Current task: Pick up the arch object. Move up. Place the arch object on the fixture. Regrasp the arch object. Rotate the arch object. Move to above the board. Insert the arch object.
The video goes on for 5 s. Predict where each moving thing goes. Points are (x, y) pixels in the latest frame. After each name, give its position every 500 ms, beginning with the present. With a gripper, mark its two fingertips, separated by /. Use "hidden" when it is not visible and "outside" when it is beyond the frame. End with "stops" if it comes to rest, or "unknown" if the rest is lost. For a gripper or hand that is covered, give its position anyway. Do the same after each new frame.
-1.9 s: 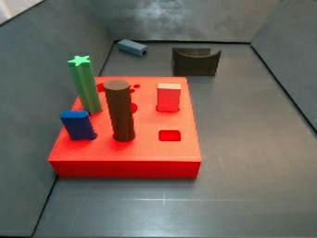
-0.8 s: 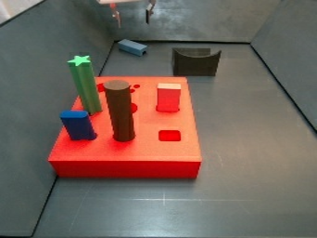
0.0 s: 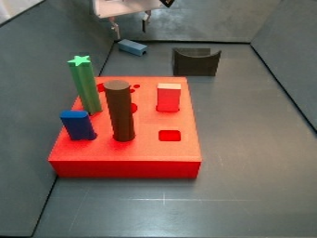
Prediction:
blue-gray arch block: (133, 47) (133, 47) (133, 47) (133, 47) (131, 48) (130, 48) (130, 48) (130, 43) (129, 34) (129, 26) (128, 18)
gripper: (144, 33)/(121, 38) (147, 36)/(125, 41) (146, 44)/(125, 50) (146, 50)/(125, 56) (146, 52)/(125, 58) (140, 53)/(131, 56) (140, 54)/(130, 57) (141, 48)/(131, 51) (141, 39)/(131, 42) (141, 31)/(131, 33) (141, 23)/(130, 25)

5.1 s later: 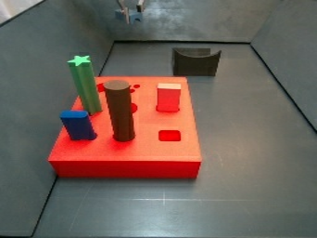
blue-gray arch block: (128, 16) (127, 5) hidden hidden hidden hidden (186, 1) (194, 4) (197, 11) (196, 22) (196, 36)
gripper: (141, 21)/(130, 23) (140, 10)/(129, 12) outside outside outside outside (195, 5)/(180, 7) (205, 6)/(189, 7) (210, 6)/(195, 7) (206, 25)/(192, 25) (205, 49)/(191, 48)

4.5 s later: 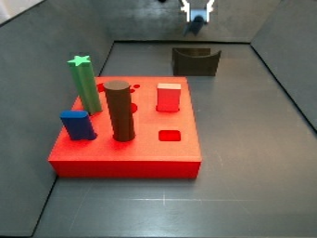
blue-gray arch block: (196, 22) (196, 36) (196, 49) (196, 55) stops
gripper: (206, 25)/(192, 25) (205, 49)/(191, 48) (206, 51)/(192, 51) (218, 40)/(187, 40) (223, 15)/(189, 16) outside (228, 2)/outside (226, 2)/outside outside outside outside

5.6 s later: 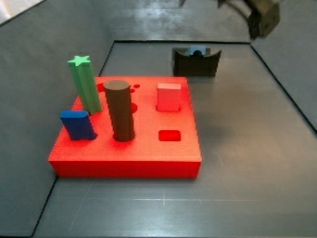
blue-gray arch block: (196, 55) (196, 55) (192, 49) (183, 35) (174, 21) (164, 11) (156, 7) (147, 2) (143, 4) (140, 5) (138, 5)
gripper: (217, 6)/(183, 5) (211, 32)/(181, 32) (209, 49)/(180, 50) (200, 51)/(187, 51) (186, 27)/(172, 27) (167, 0)/(152, 1) outside outside outside outside outside

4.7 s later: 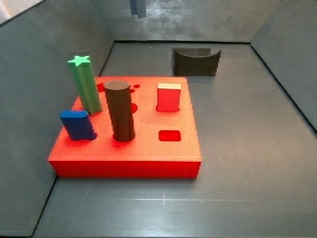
blue-gray arch block: (138, 5) (138, 5) (137, 5) (137, 5) (138, 5) (138, 5) (139, 5) (138, 10) (137, 24) (138, 42) (139, 48)
gripper: outside outside outside outside outside outside outside outside (131, 19)/(146, 20) (133, 40)/(147, 40) (134, 50)/(147, 51)

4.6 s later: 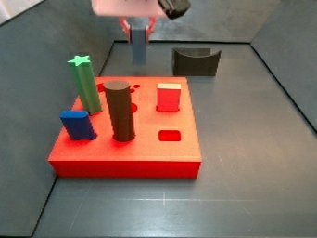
blue-gray arch block: (139, 45) (139, 49) (140, 52) stops
gripper: (133, 42)/(147, 43) (134, 50)/(148, 50) (126, 50)/(156, 51) (126, 50)/(156, 51) (126, 50)/(156, 51) (126, 41)/(156, 41) (122, 27)/(155, 25) (124, 30)/(153, 25) (127, 32)/(150, 23) (131, 34)/(145, 22) (137, 34)/(140, 22)

